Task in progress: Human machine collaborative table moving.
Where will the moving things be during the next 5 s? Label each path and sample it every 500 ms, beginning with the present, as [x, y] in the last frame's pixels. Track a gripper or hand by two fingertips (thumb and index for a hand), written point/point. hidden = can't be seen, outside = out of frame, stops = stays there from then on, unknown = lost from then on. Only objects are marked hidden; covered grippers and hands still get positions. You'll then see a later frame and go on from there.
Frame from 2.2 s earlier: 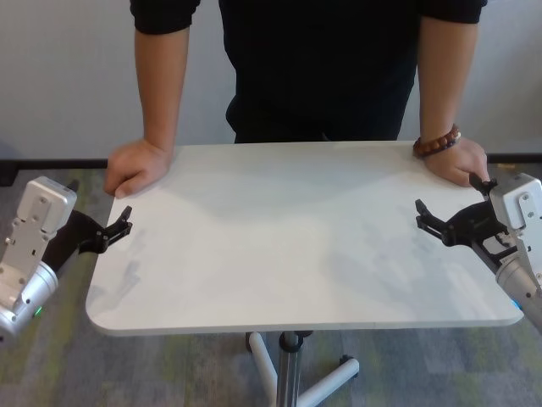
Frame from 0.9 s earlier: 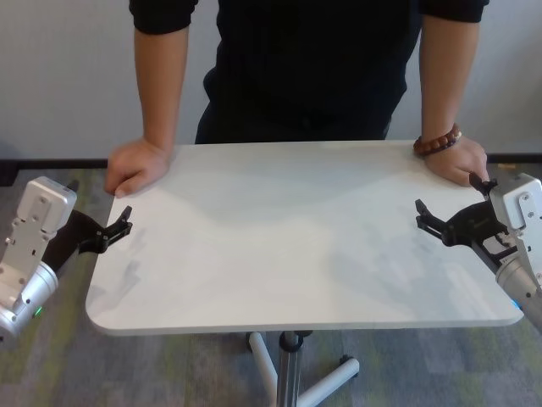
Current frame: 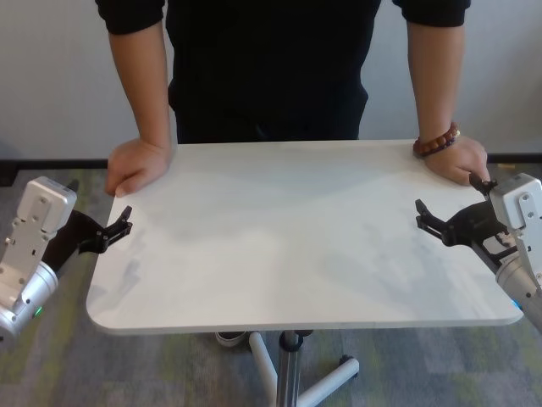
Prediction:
left gripper: [75, 182]/[129, 209] [75, 182]/[129, 209] [71, 185]/[124, 213] [41, 228]/[92, 265] [24, 272]/[74, 315] [19, 311]/[70, 356] [46, 329]/[89, 378] [74, 320]/[112, 369] [100, 305]/[131, 355] [115, 305]/[141, 355] [125, 298]/[150, 346]
right gripper: [473, 176]/[418, 203] [473, 176]/[418, 203] [464, 176]/[411, 206] [447, 193]/[396, 233] [436, 238]/[391, 287] [429, 298]/[393, 356] [437, 325]/[408, 384] [448, 314]/[417, 370] [454, 305]/[423, 360] [453, 302]/[424, 357] [459, 300]/[430, 354]
hand on the right: [473, 183]/[486, 181] [473, 183]/[486, 181] [474, 183]/[487, 182] [478, 184]/[488, 183] [480, 184]/[488, 184] [480, 185]/[489, 185] [480, 185]/[489, 185] [481, 185]/[489, 185] [482, 186]/[490, 186] stops

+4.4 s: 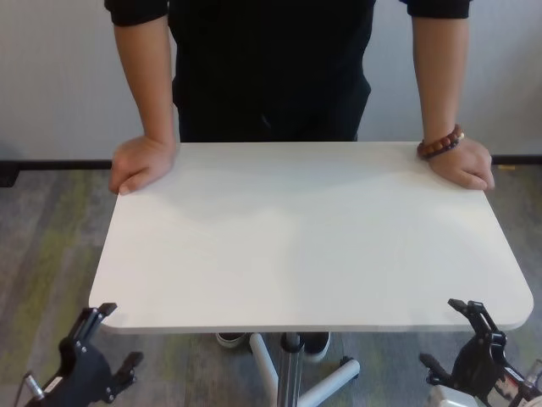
left gripper: [113, 306]/[139, 356] [123, 300]/[148, 348] [134, 293]/[157, 340] [129, 282]/[145, 332] [126, 282]/[140, 332] stops
right gripper: [452, 302]/[423, 357] [458, 300]/[429, 355] [464, 298]/[435, 353] [467, 298]/[440, 352] [465, 298]/[441, 351] [463, 295]/[442, 346] [460, 292]/[443, 342] [455, 289]/[442, 338] [452, 284]/[443, 334] stops

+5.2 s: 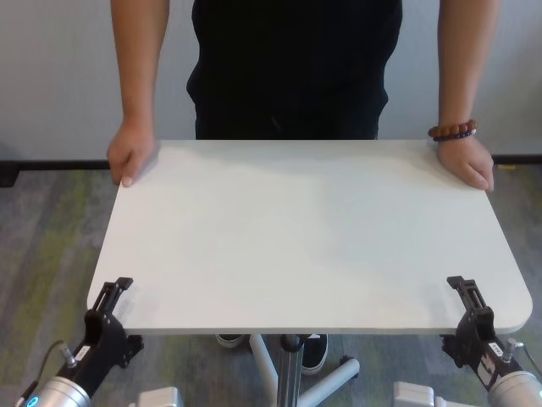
left gripper: [128, 281]/[140, 331] [127, 281]/[140, 331] [127, 281]/[140, 331] [127, 281]/[140, 331] [127, 281]/[140, 331] [129, 284]/[140, 326] [131, 292]/[139, 314] [132, 295]/[138, 309] stops
right gripper: [453, 281]/[444, 332] [454, 281]/[445, 333] [455, 281]/[445, 333] [455, 281]/[445, 333] [455, 281]/[445, 333] [452, 285]/[445, 327] [450, 295]/[445, 313] stops
hand on the right: [485, 187]/[491, 189] [486, 187]/[493, 190] [487, 188]/[495, 191] [486, 188]/[494, 191] [487, 188]/[492, 192] [489, 191]/[495, 193] [489, 192]/[495, 195] [489, 191]/[495, 194] [489, 191]/[495, 194] [490, 194]/[496, 195] [492, 198]/[498, 197]

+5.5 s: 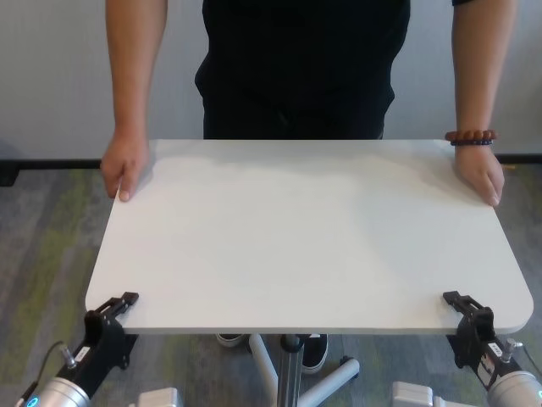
white rolling table: [306, 248] [307, 243] [308, 237] [309, 229] [308, 213] [308, 201] [308, 191] [305, 185] [301, 183] [306, 187] [304, 188]
left gripper: [133, 296]/[138, 309] [139, 289]/[143, 302] [144, 283]/[149, 295] [150, 273]/[154, 286] [156, 253]/[160, 265] [166, 236]/[170, 249] [177, 221]/[180, 234] [186, 215]/[189, 229] [194, 215]/[196, 229] [196, 222]/[198, 235] [196, 223]/[198, 237]
right gripper: [450, 296]/[445, 309] [450, 288]/[446, 302] [451, 280]/[446, 294] [451, 269]/[446, 282] [448, 242]/[444, 257] [444, 226]/[440, 240] [441, 211]/[437, 225] [433, 206]/[429, 221] [425, 209]/[422, 223] stops
hand on the left: [124, 198]/[112, 196] [125, 192]/[113, 190] [126, 186]/[114, 184] [127, 178]/[114, 176] [128, 161]/[115, 159] [134, 148]/[120, 145] [140, 137]/[125, 135] [144, 128]/[130, 127] [144, 125]/[130, 123] [150, 131]/[136, 129] [147, 135]/[133, 133]
hand on the right: [494, 203]/[499, 199] [496, 195]/[501, 191] [499, 188]/[504, 183] [500, 177]/[504, 172] [494, 155]/[498, 153] [487, 142]/[492, 139] [481, 131]/[486, 129] [475, 130]/[480, 130] [467, 136]/[473, 137] [470, 137]/[476, 137] [466, 138]/[472, 139]

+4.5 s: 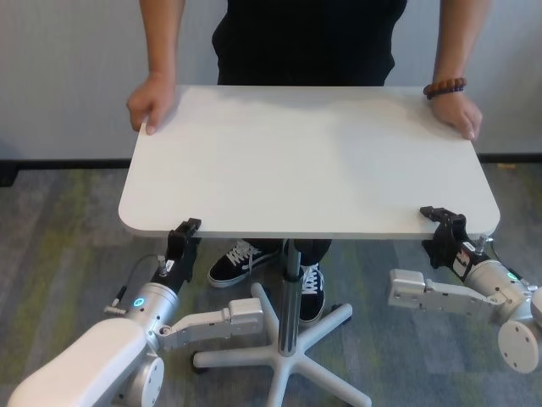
left gripper: [196, 222]/[198, 235] [196, 223]/[198, 237] [198, 224]/[200, 237] [198, 224]/[199, 237] [197, 224]/[199, 237] [197, 221]/[200, 239] [196, 217]/[200, 243] [196, 211]/[199, 249] [192, 210]/[196, 248] [186, 211]/[191, 250] [175, 215]/[181, 256]
right gripper: [425, 210]/[422, 225] [424, 212]/[421, 226] [424, 213]/[420, 227] [423, 213]/[420, 227] [423, 213]/[420, 227] [423, 212]/[417, 235] [423, 210]/[415, 243] [424, 207]/[414, 250] [423, 206]/[413, 249] [423, 208]/[413, 251] [424, 215]/[414, 260]

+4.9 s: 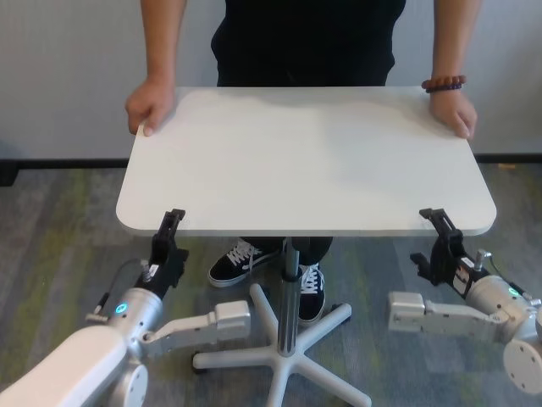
left gripper: [179, 213]/[184, 254] [160, 222]/[169, 264] [141, 231]/[154, 274] [155, 232]/[180, 278] [165, 226]/[203, 269] [167, 214]/[212, 252] [171, 198]/[219, 238] [176, 181]/[226, 224] [180, 171]/[231, 215] [182, 171]/[232, 215] [185, 171]/[234, 215]
right gripper: [424, 213]/[415, 257] [423, 226]/[410, 273] [423, 239]/[406, 288] [419, 226]/[387, 276] [418, 212]/[374, 261] [421, 204]/[374, 251] [423, 186]/[373, 231] [426, 164]/[372, 209] [427, 152]/[371, 196] stops

